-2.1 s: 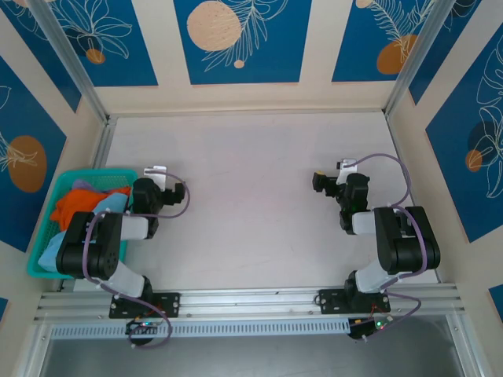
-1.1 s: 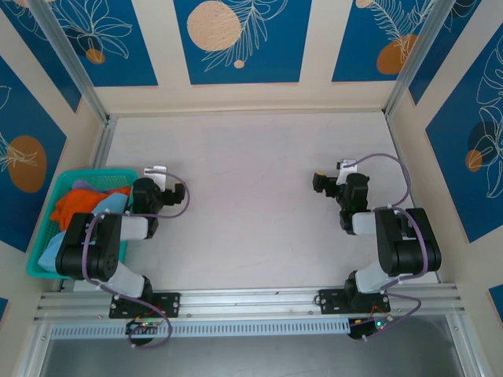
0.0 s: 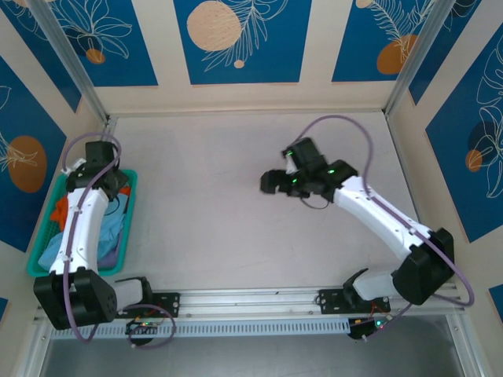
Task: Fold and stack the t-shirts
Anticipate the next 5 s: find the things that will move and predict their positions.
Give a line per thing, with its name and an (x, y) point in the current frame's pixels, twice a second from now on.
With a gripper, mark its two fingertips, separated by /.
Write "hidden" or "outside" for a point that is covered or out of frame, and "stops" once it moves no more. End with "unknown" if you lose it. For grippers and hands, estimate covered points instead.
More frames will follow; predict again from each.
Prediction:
light blue t-shirt: (86, 234) (87, 234) (89, 225) (103, 191) (197, 169) (245, 175) (247, 176) (248, 175) (242, 162) (218, 146) (170, 179)
robot's left gripper: (90, 205)/(112, 181) (105, 220)/(118, 202) (110, 206)/(110, 206) (95, 106)/(95, 106) (233, 78)/(247, 73) (191, 175)/(218, 162) (183, 195)/(205, 186) (194, 194)/(196, 193) (191, 146)/(191, 146) (176, 45)/(176, 45) (200, 79)/(200, 79)
robot's right gripper: (266, 185)/(288, 187) (255, 209)/(277, 206) (255, 209)/(277, 206) (256, 191)/(280, 189) (286, 162)/(310, 166) (314, 172)/(336, 184) (292, 168)/(309, 178) (294, 169)/(300, 173) (300, 150)/(300, 151) (327, 99)/(327, 99) (298, 125)/(311, 134)

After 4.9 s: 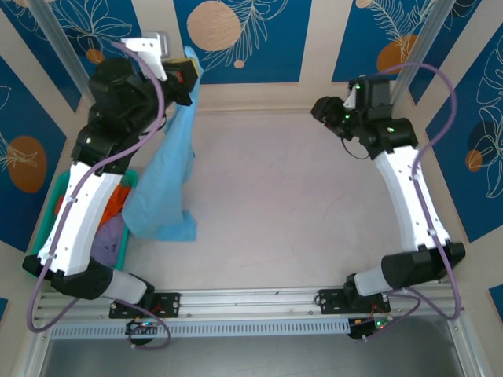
light blue t-shirt: (164, 177) (193, 190) (179, 190) (175, 190) (175, 192) (175, 192) (197, 185) (225, 140) (243, 124) (248, 154) (259, 145)
robot's left gripper: (194, 61)/(194, 61) (189, 98)/(189, 98) (145, 83)/(145, 83) (138, 92)/(138, 92) (132, 96)/(132, 96) (130, 99)/(130, 99) (155, 98)/(155, 98) (192, 48)/(192, 48) (162, 93)/(162, 93) (200, 93)/(200, 93) (176, 148)/(182, 147)
robot's right gripper: (315, 109)/(327, 118) (234, 187)/(248, 195) (217, 202)/(227, 207) (209, 215)/(217, 218) (208, 211)/(214, 213) (214, 214)/(214, 214) (243, 177)/(243, 177) (319, 97)/(319, 97) (341, 146)/(342, 146) (334, 125)/(335, 125) (329, 169)/(331, 170)

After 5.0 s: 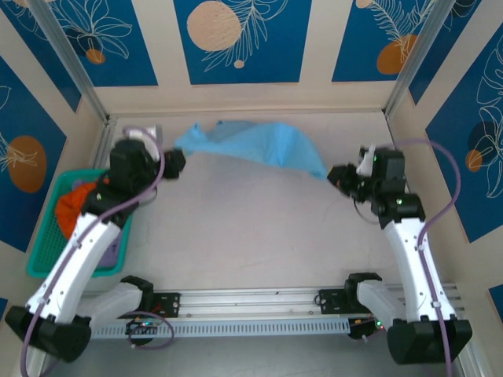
light blue t-shirt: (259, 145) (243, 169) (243, 169) (243, 169) (243, 169) (248, 163) (242, 176) (237, 182) (237, 183) (238, 182) (244, 177)
robot's left gripper: (174, 152)/(181, 151) (150, 172)/(177, 162) (205, 145)/(225, 141) (223, 143)/(241, 139) (232, 144)/(238, 143) (223, 141)/(223, 141) (204, 141)/(204, 141) (195, 135)/(202, 131) (198, 157)/(208, 153) (197, 175)/(207, 170) (200, 182)/(210, 175)
robot's right gripper: (329, 171)/(332, 174) (323, 188)/(337, 204) (295, 150)/(309, 159) (291, 142)/(302, 149) (292, 153)/(293, 153) (295, 127)/(296, 128) (295, 196)/(296, 196) (310, 220)/(326, 229) (317, 190)/(321, 193) (315, 171)/(319, 176) (326, 142)/(330, 148)

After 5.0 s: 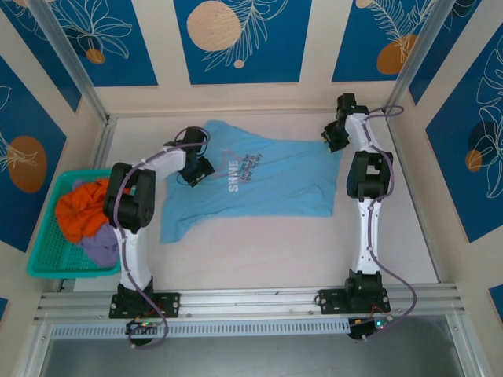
light blue t-shirt: (244, 177) (254, 163) stops
robot's left gripper: (200, 182)/(210, 175) (214, 158)/(229, 145) (175, 188)/(192, 175) (165, 221)/(182, 210) (165, 222)/(180, 214) (168, 224)/(179, 219) (172, 222)/(174, 221) (168, 213)/(177, 210) (168, 219)/(176, 216) (173, 215)/(174, 214) (178, 162)/(178, 162)
robot's right gripper: (326, 142)/(330, 148) (323, 122)/(329, 134) (324, 138)/(335, 150) (322, 168)/(331, 174) (317, 169)/(325, 174) (318, 172)/(324, 175) (321, 175)/(321, 175) (322, 176)/(322, 177) (320, 190)/(321, 190) (322, 203)/(323, 203) (330, 168)/(330, 168)

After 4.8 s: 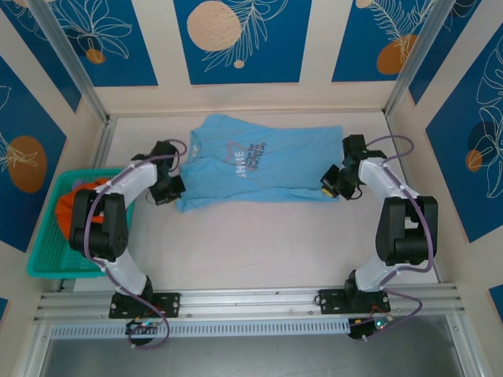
light blue t-shirt: (255, 163) (253, 173) (251, 183) (251, 187) (251, 186) (250, 174) (249, 167) (249, 167) (249, 167) (249, 167) (250, 163)
robot's left gripper: (175, 200)/(175, 200) (176, 148)/(176, 148) (146, 218)/(160, 209) (158, 170)/(173, 163) (207, 163)/(219, 159) (206, 151)/(218, 146) (187, 137)/(205, 125) (170, 191)/(187, 181) (168, 235)/(181, 228) (172, 232)/(179, 228) (176, 205)/(176, 205)
robot's right gripper: (326, 191)/(326, 192) (334, 154)/(335, 155) (334, 225)/(343, 239) (330, 200)/(341, 212) (314, 161)/(323, 169) (309, 138)/(315, 146) (306, 121)/(316, 137) (335, 196)/(343, 210) (328, 210)/(337, 222) (331, 215)/(334, 219) (332, 204)/(332, 205)

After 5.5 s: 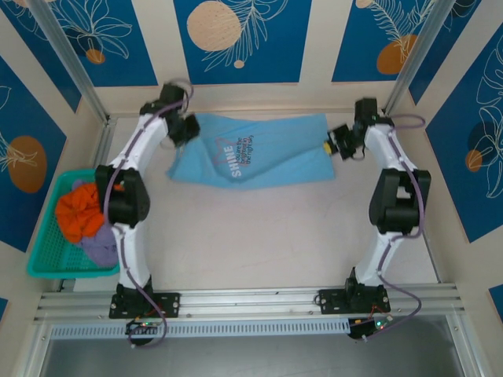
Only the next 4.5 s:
light blue t-shirt: (251, 152) (245, 184) (239, 216) (236, 240) (237, 244) (240, 226) (245, 189) (247, 172) stops
robot's left gripper: (195, 138)/(195, 138) (148, 12)/(148, 12) (163, 223)/(163, 223) (123, 212)/(145, 197) (180, 196)/(193, 191) (196, 184)/(207, 180) (210, 141)/(219, 134) (193, 120)/(206, 104) (174, 154)/(191, 139) (170, 197)/(183, 185)
robot's right gripper: (325, 148)/(326, 149) (354, 44)/(354, 44) (323, 201)/(323, 202) (332, 216)/(344, 234) (301, 196)/(306, 199) (297, 182)/(301, 186) (309, 142)/(312, 148) (319, 116)/(322, 131) (309, 130)/(318, 143) (302, 184)/(313, 192)

